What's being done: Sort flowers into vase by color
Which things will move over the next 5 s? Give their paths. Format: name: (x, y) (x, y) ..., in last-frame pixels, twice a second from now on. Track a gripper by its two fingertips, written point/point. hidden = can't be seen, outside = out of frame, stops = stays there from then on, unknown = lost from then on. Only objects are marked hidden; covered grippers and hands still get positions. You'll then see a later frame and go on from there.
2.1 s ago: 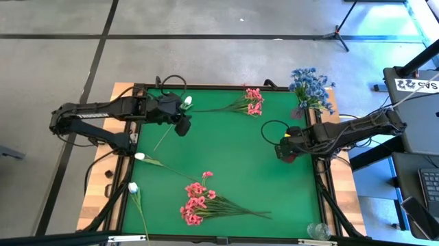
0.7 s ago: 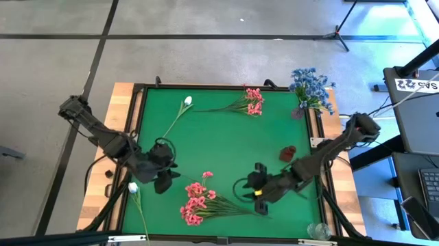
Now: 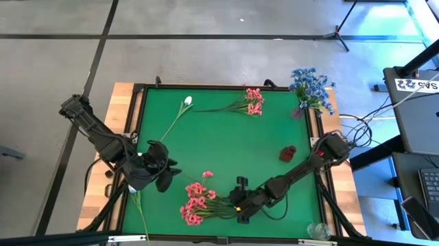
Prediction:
pink flower bunch: (214, 197) (216, 183) (219, 170) (221, 153) (224, 122) (237, 95) (223, 89) (223, 94) (233, 101) (251, 98) (269, 96)
robot's left gripper: (177, 164)/(181, 171) (178, 169)/(181, 176) (180, 172)/(182, 179) (195, 180)/(197, 188) (233, 152)/(235, 160) (241, 130)/(242, 139) (241, 119)/(242, 128) (240, 120)/(240, 120) (238, 133)/(238, 134) (236, 137)/(237, 138) (232, 142)/(233, 146)
robot's right gripper: (227, 206)/(228, 198) (228, 205)/(228, 200) (228, 183)/(228, 183) (243, 161)/(243, 161) (242, 138)/(242, 138) (246, 117)/(246, 117) (235, 110)/(235, 110) (232, 113)/(232, 111) (237, 129)/(237, 119) (227, 128)/(227, 122) (246, 116)/(246, 116)

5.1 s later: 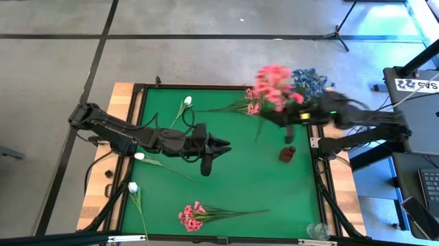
pink flower bunch: (273, 95) (311, 104) (318, 114) (313, 118) (306, 118) (298, 118) (294, 117) stops
robot's left gripper: (230, 144)/(231, 149) (230, 143)/(230, 148) (229, 149)/(229, 154) (229, 148)/(230, 152) (221, 138)/(221, 143) (200, 147)/(198, 153) (194, 160)/(190, 165) (192, 162)/(189, 167) (194, 158)/(191, 162) (195, 155)/(193, 160) (189, 168)/(186, 173)
robot's right gripper: (260, 113)/(260, 113) (295, 120)/(295, 120) (300, 128)/(300, 128) (297, 135)/(296, 132) (300, 141)/(299, 131) (323, 141)/(322, 133) (334, 104)/(330, 98) (279, 137)/(272, 129) (274, 190)/(266, 179) (247, 201)/(243, 190) (222, 218)/(221, 199)

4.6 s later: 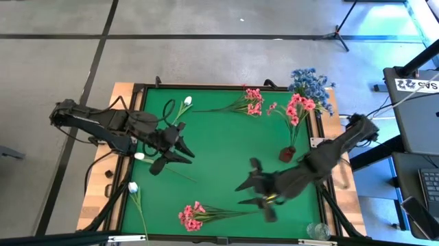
pink flower bunch: (209, 215) (209, 215) (208, 215) (208, 216) (206, 209) (249, 165) (316, 139) (320, 132) (310, 127) (312, 122) (318, 126)
robot's left gripper: (194, 158)/(191, 163) (189, 168)/(186, 173) (192, 163)/(190, 168) (193, 162)/(190, 167) (195, 158)/(193, 164) (196, 149)/(193, 155) (211, 126)/(209, 131) (212, 115)/(211, 120) (208, 123)/(207, 128) (207, 130)/(206, 135) (206, 140)/(205, 144)
robot's right gripper: (239, 203)/(236, 191) (221, 219)/(219, 202) (212, 223)/(211, 207) (213, 222)/(212, 209) (208, 211)/(208, 210) (243, 169)/(243, 169) (315, 148)/(315, 147) (308, 143)/(308, 143) (301, 137)/(301, 136) (304, 130)/(304, 130) (305, 133)/(305, 133)

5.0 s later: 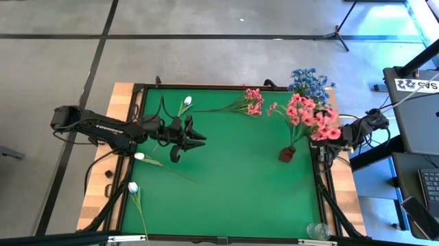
pink flower bunch: (318, 126) (305, 131) (304, 131) (303, 131) (303, 131) (299, 129) stops
pink flower bunch: (241, 103) (241, 103) (241, 103) (241, 103) (241, 103) (241, 103) (241, 103) (241, 103) (240, 101) (241, 96) (247, 89)
robot's left gripper: (206, 140)/(205, 144) (207, 141)/(205, 145) (206, 140)/(205, 144) (205, 131)/(204, 135) (223, 132)/(224, 136) (216, 119)/(218, 123) (217, 103)/(219, 106) (215, 108)/(216, 111) (213, 112)/(213, 114) (215, 117)/(215, 117) (222, 114)/(222, 114)
robot's right gripper: (305, 133)/(305, 133) (298, 140)/(297, 139) (290, 139)/(290, 137) (289, 140)/(288, 137) (300, 143)/(299, 135) (314, 144)/(312, 135) (316, 126)/(318, 120) (313, 117)/(316, 112) (316, 108)/(319, 101) (338, 84)/(339, 75) (346, 83)/(344, 74)

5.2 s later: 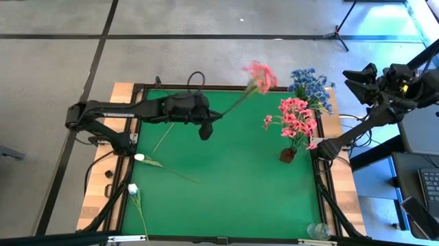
pink flower bunch: (251, 86) (250, 74) (242, 80) (243, 92) (252, 106) (249, 100) (263, 104) (272, 109) (311, 125) (328, 147) (336, 145)
robot's left gripper: (222, 117)/(222, 117) (226, 121)/(226, 121) (229, 132)/(229, 132) (229, 148)/(229, 148) (235, 149)/(235, 149) (234, 147)/(234, 147) (236, 145)/(236, 145) (234, 144)/(234, 146) (210, 142)/(209, 151) (208, 135)/(206, 144) (209, 134)/(208, 143)
robot's right gripper: (343, 83)/(341, 74) (315, 98)/(316, 86) (276, 137)/(277, 116) (249, 139)/(250, 120) (241, 138)/(239, 121) (249, 142)/(248, 122) (245, 132)/(244, 114) (247, 123)/(247, 122) (291, 154)/(291, 154) (322, 168)/(322, 168) (325, 154)/(325, 154)

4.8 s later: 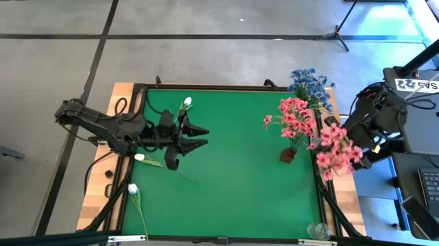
pink flower bunch: (299, 129) (299, 129) (299, 130) (296, 137) stops
pink flower bunch: (335, 150) (337, 136) (322, 134) (317, 133) (318, 135) (319, 143) stops
robot's left gripper: (209, 133)/(208, 142) (209, 132)/(208, 142) (209, 132)/(208, 142) (209, 132)/(208, 142) (210, 135)/(209, 144) (209, 137)/(208, 146) (211, 133)/(210, 141) (198, 137)/(195, 145) (189, 144)/(184, 152) (194, 133)/(190, 141) (183, 98)/(188, 101)
robot's right gripper: (323, 160)/(323, 159) (320, 150)/(320, 150) (310, 146)/(310, 146) (303, 146)/(303, 144) (306, 149)/(302, 136) (313, 158)/(307, 144) (318, 157)/(314, 144) (336, 158)/(331, 149) (343, 105)/(338, 103) (348, 74)/(346, 70) (332, 79)/(333, 76)

